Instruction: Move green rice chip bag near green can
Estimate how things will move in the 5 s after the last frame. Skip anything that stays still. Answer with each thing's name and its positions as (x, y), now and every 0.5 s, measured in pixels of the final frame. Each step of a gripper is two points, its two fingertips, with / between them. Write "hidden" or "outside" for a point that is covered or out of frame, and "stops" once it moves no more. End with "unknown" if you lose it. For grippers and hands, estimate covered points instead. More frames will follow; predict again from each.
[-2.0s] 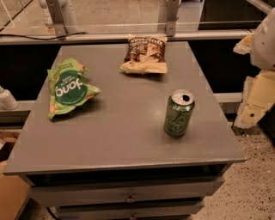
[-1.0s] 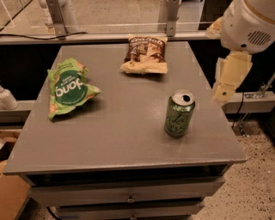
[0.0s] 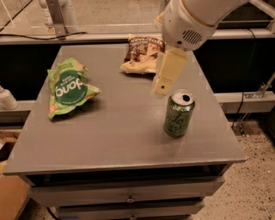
robot gripper with yellow fingers: (158, 95)/(155, 24) (153, 94)/(151, 24) (135, 95)/(134, 29) (109, 98)/(111, 35) (84, 100)/(88, 42) (72, 106)/(78, 52) (66, 110)/(73, 59) (73, 111)/(79, 62) (72, 110)/(79, 61) (71, 109)/(79, 63) (72, 107)/(79, 68)

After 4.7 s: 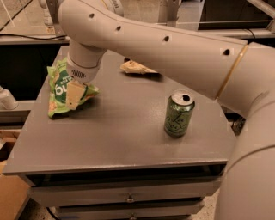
green rice chip bag: (70, 87) (68, 84) (67, 86) (70, 88) (86, 83) (103, 76) (113, 72) (124, 70) (138, 67) (156, 67) (173, 67)
robot gripper with yellow fingers: (71, 109)/(79, 64) (73, 105)/(79, 70) (77, 99)/(81, 78) (83, 91)/(85, 83) (95, 82)/(97, 75) (110, 71)/(112, 65) (120, 66)/(122, 60) (132, 63)/(133, 57) (148, 61)/(150, 55) (168, 63)/(169, 56) (186, 64)/(186, 57)

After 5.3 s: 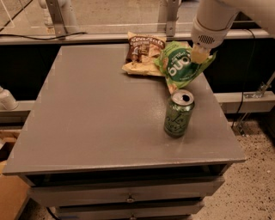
green rice chip bag: (183, 66) (194, 69) (201, 78) (202, 86) (200, 90) (198, 96) (196, 101) (193, 106) (190, 111) (187, 115) (185, 117)
green soda can: (179, 113) (179, 113) (179, 113) (179, 114) (178, 114) (175, 115) (172, 116) (165, 117) (157, 117) (151, 118) (147, 118)
robot gripper with yellow fingers: (196, 62)/(197, 55) (207, 64)/(207, 57) (213, 70)/(213, 63) (214, 80)/(214, 73) (214, 86)/(214, 79) (212, 92)/(212, 84) (211, 98)/(211, 89) (207, 104)/(208, 96) (203, 111)/(204, 103) (200, 117)/(201, 108) (197, 120)/(198, 111)

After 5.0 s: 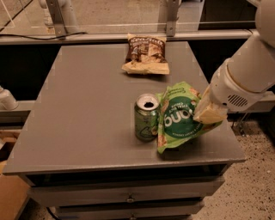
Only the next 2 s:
robot gripper with yellow fingers: (197, 120)/(198, 111) (195, 131)/(196, 106) (207, 134)/(213, 94) (224, 133)/(238, 79) (242, 132)/(263, 64)

